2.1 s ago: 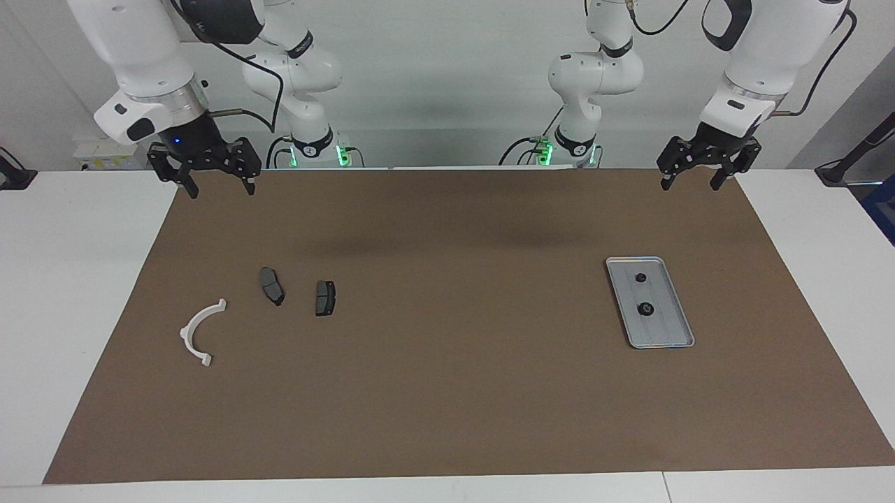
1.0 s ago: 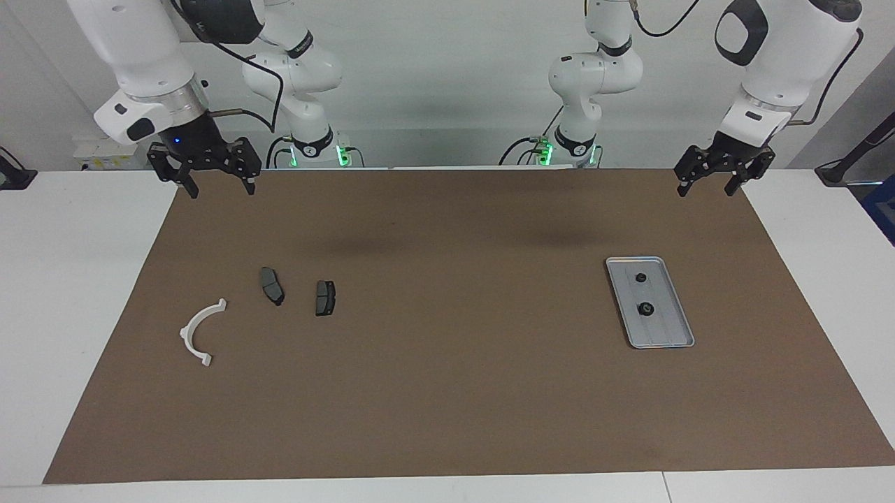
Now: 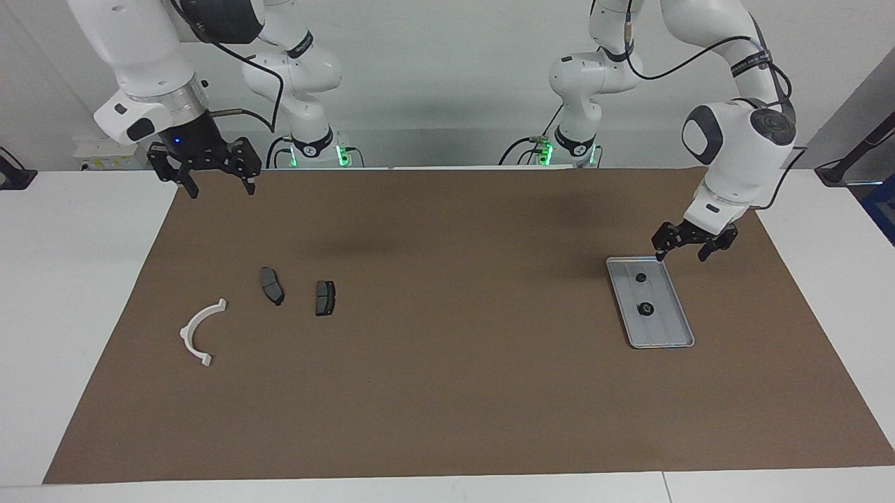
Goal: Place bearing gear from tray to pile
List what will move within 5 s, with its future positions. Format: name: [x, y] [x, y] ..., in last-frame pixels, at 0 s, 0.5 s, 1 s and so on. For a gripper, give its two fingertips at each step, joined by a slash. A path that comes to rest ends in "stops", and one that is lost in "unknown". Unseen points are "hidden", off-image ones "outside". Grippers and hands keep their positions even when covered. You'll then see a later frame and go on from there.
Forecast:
robot's left gripper: [662, 259]/[702, 258] [643, 264]/[680, 264] [632, 271]/[668, 271] [629, 274]/[664, 275] [628, 274]/[663, 275] [626, 273]/[662, 274] [625, 274]/[660, 274] [622, 277]/[654, 277] [628, 280]/[644, 280] stops
robot's right gripper: [197, 194]/[249, 191] [196, 194]/[249, 191] [195, 194]/[248, 191] [195, 193]/[248, 191] [201, 201]/[252, 198] [218, 230]/[266, 227] [241, 261]/[285, 261] [258, 267]/[301, 267] [250, 269]/[293, 269] stops

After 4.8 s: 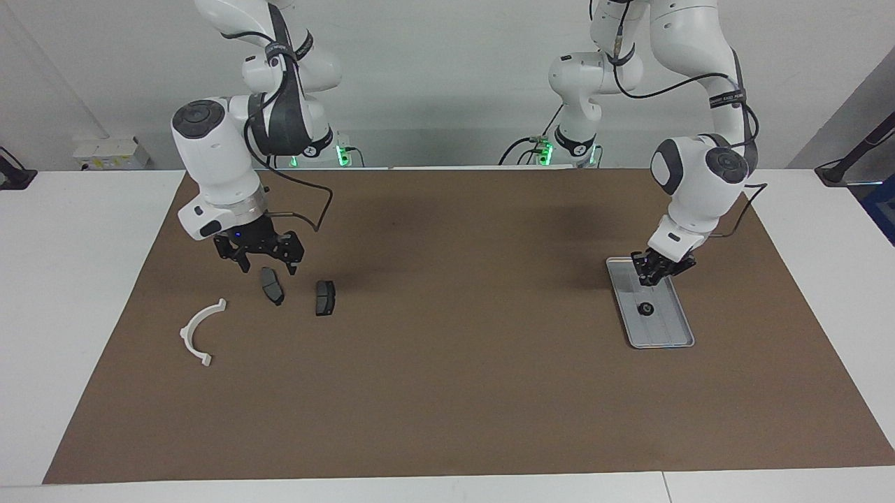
small black bearing gear: [647, 281] [590, 278] [524, 270] [492, 289] [480, 293] stops
robot's left gripper: [644, 283]/[654, 283] [586, 281]/[596, 280] [521, 272]/[531, 270] [488, 294]/[497, 291] [481, 300]/[490, 297] [473, 297]/[482, 294] [468, 298]/[490, 291] [518, 297]/[556, 286] [630, 279]/[673, 274] [683, 276]/[726, 275] [663, 294]/[703, 293]
robot's right gripper: [248, 270]/[291, 272] [254, 271]/[296, 273] [264, 271]/[307, 272] [257, 271]/[300, 273] [248, 272]/[290, 275] [246, 272]/[288, 275] [246, 272]/[288, 275] [246, 272]/[288, 275] [265, 270]/[306, 274] [328, 257]/[367, 266] [379, 255]/[418, 266]

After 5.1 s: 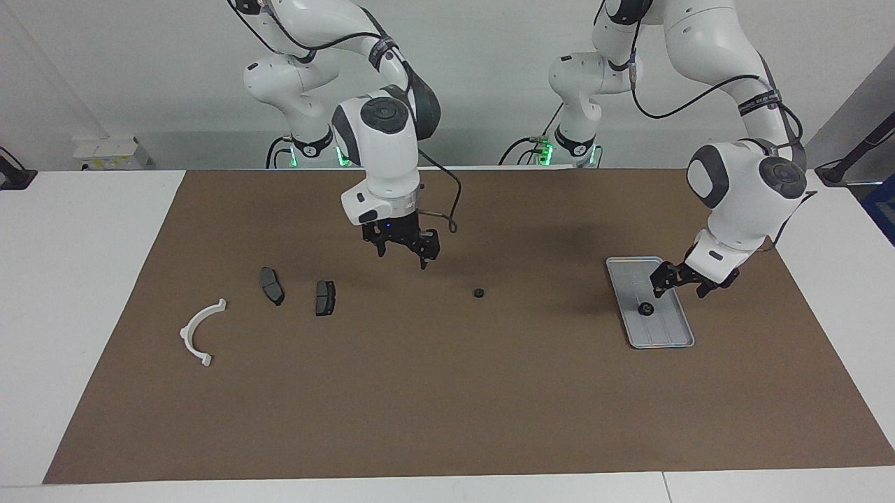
small black bearing gear: [478, 293] [478, 293] [478, 293] [478, 293] [478, 293] [478, 293] [478, 293] [472, 293] [438, 285] [346, 263] [254, 277]
larger black bearing gear: [645, 309] [645, 309] [645, 309] [645, 309] [645, 309] [645, 309] [645, 309] [649, 307] [658, 303] [627, 301] [545, 288]
robot's left gripper: [660, 295]/[700, 294] [644, 301]/[682, 301] [632, 303]/[670, 304] [631, 303]/[669, 303] [631, 304]/[668, 304] [630, 305]/[666, 305] [636, 308]/[655, 308] [640, 308]/[654, 308] [658, 302]/[673, 302] [624, 300]/[638, 299] [537, 288]/[551, 285]
robot's right gripper: [385, 255]/[423, 266] [418, 260]/[455, 274] [457, 277]/[492, 292] [467, 285]/[502, 299] [465, 286]/[497, 300] [466, 288]/[493, 300] [476, 294]/[485, 298] [474, 295]/[482, 299] [440, 284]/[449, 287] [344, 261]/[356, 263] [249, 279]/[262, 278]

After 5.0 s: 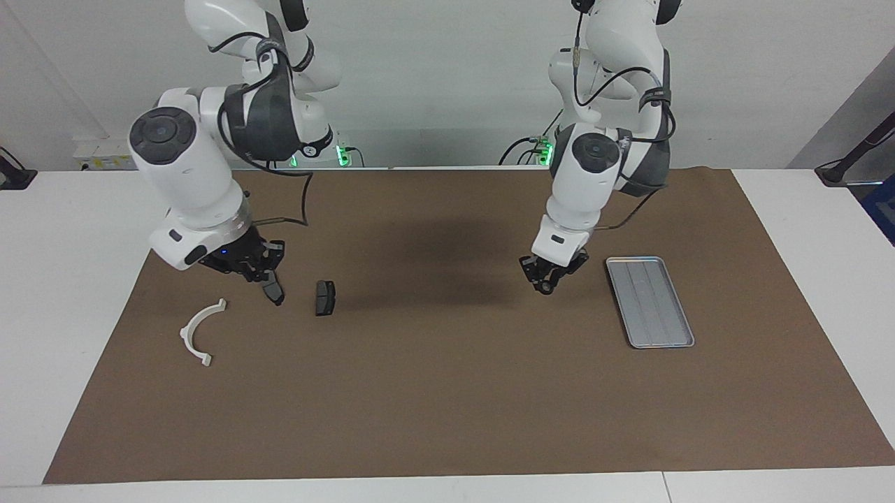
small black bearing gear: [255, 277] [232, 310] [239, 325] [242, 335] [243, 342] stops
larger black bearing gear: [545, 288] [493, 289] [483, 294] stops
robot's left gripper: [537, 288]/[551, 285] [482, 290]/[496, 286] [475, 298]/[488, 294] [474, 298]/[488, 294] [488, 305]/[524, 295] [613, 301]/[654, 294] [678, 297]/[719, 294] [670, 296]/[712, 294] stops
robot's right gripper: [250, 278]/[262, 277] [225, 314]/[237, 313] [235, 326]/[246, 326] [237, 340]/[247, 341] [239, 344]/[249, 344] [230, 342]/[259, 344] [229, 318]/[272, 319] [280, 263]/[324, 270] [385, 225]/[424, 239] [425, 225]/[462, 238] [448, 248]/[483, 264]

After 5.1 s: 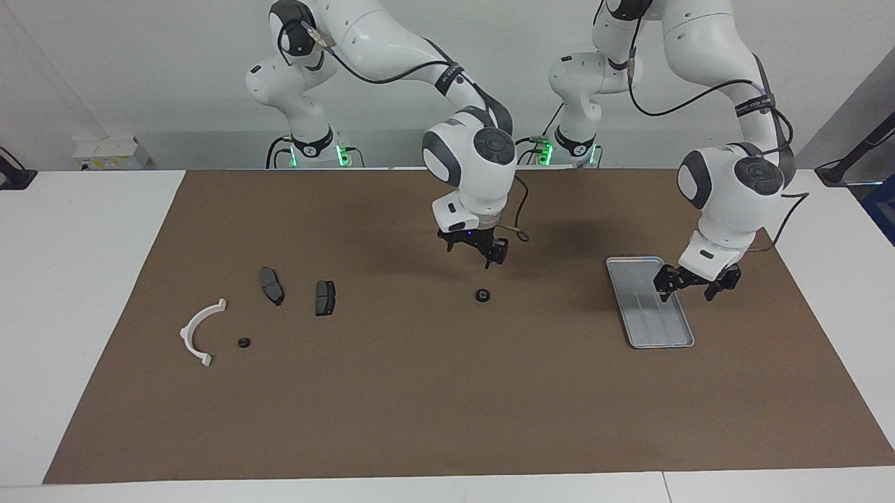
larger black bearing gear: [482, 295] [482, 295] [482, 295] [482, 295] [482, 295] [482, 295] [482, 295] [468, 290] [408, 269] [331, 275] [285, 303]
robot's left gripper: [667, 299]/[708, 297] [665, 299]/[706, 298] [665, 300]/[706, 298] [665, 300]/[706, 298] [664, 300]/[705, 298] [663, 301]/[704, 299] [663, 298]/[704, 296] [674, 237]/[719, 236] [666, 170]/[711, 170] [662, 159]/[708, 161] [663, 162]/[709, 163]
robot's right gripper: [452, 252]/[487, 267] [466, 275]/[500, 291] [467, 290]/[501, 305] [465, 293]/[498, 307] [463, 289]/[493, 303] [471, 288]/[495, 299] [477, 292]/[489, 297] [462, 286]/[475, 293] [400, 259]/[415, 264] [321, 268]/[338, 269] [271, 306]/[287, 306]

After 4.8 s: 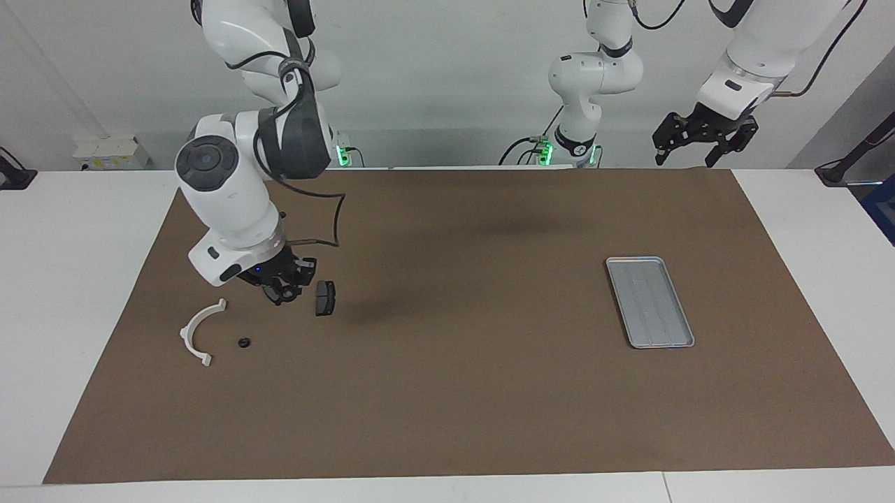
larger black bearing gear: [287, 293] [284, 317] [282, 336] [283, 346] stops
robot's right gripper: [281, 290]/[298, 290] [273, 320]/[288, 320] [276, 336]/[291, 336] [277, 346]/[292, 346] [275, 346]/[294, 346] [262, 335]/[303, 336] [245, 311]/[289, 310] [219, 253]/[268, 249] [210, 195]/[261, 191] [210, 175]/[261, 171] [202, 175]/[254, 172]

